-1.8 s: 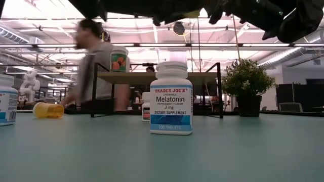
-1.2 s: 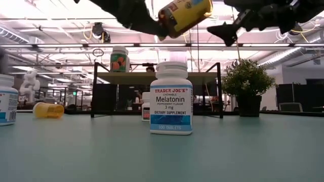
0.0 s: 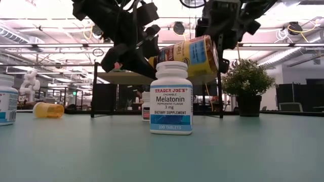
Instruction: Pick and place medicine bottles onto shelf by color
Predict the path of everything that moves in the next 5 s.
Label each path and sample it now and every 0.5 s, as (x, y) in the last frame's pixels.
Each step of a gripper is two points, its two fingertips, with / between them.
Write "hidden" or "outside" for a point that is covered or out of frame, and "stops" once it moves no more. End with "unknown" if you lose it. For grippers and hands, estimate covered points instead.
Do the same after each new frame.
yellow fish oil bottle: (185, 58) (185, 59) (182, 49) (180, 39) (187, 25) (198, 13) (199, 11) (199, 12) (197, 18) (154, 33) (130, 43)
robot's left gripper: (166, 69)/(159, 78) (166, 68)/(159, 78) (167, 67)/(160, 77) (162, 62)/(161, 70) (160, 37)/(161, 38) (180, 1)/outside outside outside outside (155, 17)/(161, 13) (128, 34)/(135, 32)
robot's right gripper: (202, 37)/(201, 69) (196, 37)/(196, 73) (198, 47)/(197, 78) (196, 58)/(191, 73) (208, 15)/(198, 30) (211, 10)/(199, 22) (209, 12)/(198, 22) (207, 16)/(198, 24) (205, 17)/(197, 29) (200, 21)/(197, 35) (200, 29)/(197, 42)

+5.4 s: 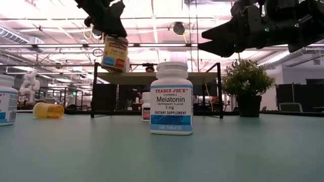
robot's left gripper: (119, 36)/(126, 36) (115, 39)/(123, 38) (118, 42)/(126, 41) (119, 43)/(127, 42) (117, 43)/(127, 42) (116, 42)/(127, 42) (113, 40)/(125, 39) (99, 34)/(111, 31) (96, 52)/(107, 52) (103, 57)/(115, 58) (105, 57)/(117, 58)

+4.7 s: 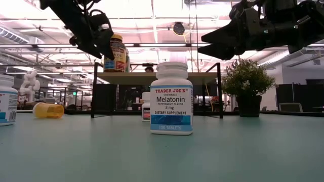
robot's left gripper: (103, 59)/(115, 60) (106, 58)/(118, 59) (108, 60)/(120, 62) (107, 61)/(118, 62) (107, 43)/(116, 39) (124, 39)/(130, 33) (158, 34)/(164, 31) (174, 35)/(180, 31) (173, 41)/(177, 38) (174, 38)/(179, 36) (174, 38)/(179, 35)
robot's right gripper: (200, 39)/(197, 51) (201, 40)/(198, 51) (201, 40)/(198, 51) (201, 43)/(198, 53) (207, 41)/(198, 51) (201, 41)/(194, 52) (257, 66)/(241, 76) outside outside outside outside

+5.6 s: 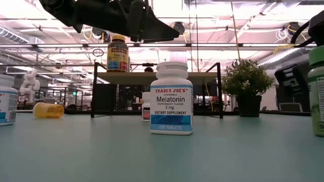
green caffeine bottle: (323, 92) (317, 92) (311, 92) (308, 92) (308, 92) (308, 92) (308, 92) (298, 93) (239, 45) (211, 39) (213, 41)
robot's left gripper: (174, 37)/(179, 34) (174, 40)/(178, 37) (172, 41)/(178, 39) (172, 42)/(177, 40) (172, 43)/(176, 42) (173, 40)/(177, 38) (173, 39)/(178, 39) (173, 40)/(178, 39) (189, 15)/(185, 2) (201, 1)/outside (216, 23)/(207, 4)
robot's right gripper: outside/(319, 101) outside/(300, 103) (274, 86)/(256, 91) (235, 48)/(230, 51) (285, 24)/(267, 46) outside outside/(293, 110) (317, 129)/(277, 127) (247, 58)/(224, 70) (215, 39)/(194, 50) (217, 61)/(197, 67)

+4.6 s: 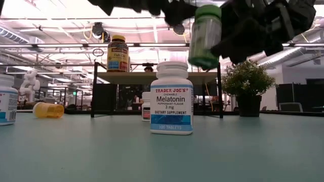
green caffeine bottle: (206, 37) (211, 42) (206, 45) (205, 45) (203, 48) (202, 44) (203, 43) (201, 40) (190, 38) (176, 37) (154, 39)
robot's left gripper: (208, 14)/outside (216, 23)/(207, 4) (212, 33)/(208, 21) (212, 31)/(210, 22) (202, 37)/(208, 34) (201, 28)/(210, 21) (200, 32)/(208, 26) (211, 22)/(217, 12) (211, 24)/(215, 17) (172, 20)/(178, 18) (152, 31)/(158, 30)
robot's right gripper: (210, 52)/(192, 61) (217, 62)/(197, 68) (208, 65)/(192, 69) (208, 65)/(192, 70) (203, 67)/(196, 69) (197, 48)/(198, 55) (200, 51)/(200, 55) (211, 44)/(202, 52) (216, 46)/(202, 53) (216, 45)/(211, 51) (214, 45)/(210, 51)

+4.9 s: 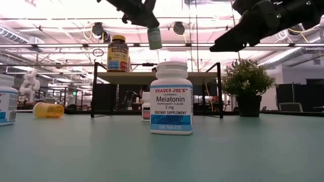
green caffeine bottle: (154, 36) (150, 49) (146, 64) (145, 67) stops
robot's left gripper: (153, 27)/(159, 25) (153, 46)/(158, 47) (147, 60)/(153, 61) (147, 60)/(153, 61) (146, 60)/(154, 61) (146, 54)/(155, 57) (152, 21)/(160, 19) (126, 25)/(130, 26) (96, 71)/(100, 73) (144, 49)/(141, 39) (180, 70)/(176, 57)
robot's right gripper: (215, 44)/(210, 51) (213, 46)/(210, 52) (215, 49)/(211, 55) (215, 50)/(211, 55) (216, 52)/(212, 58) (216, 51)/(212, 57) (223, 25)/(216, 39) (227, 6)/(214, 24) (182, 52)/(181, 60) (181, 81)/(173, 85) (179, 73)/(173, 77)

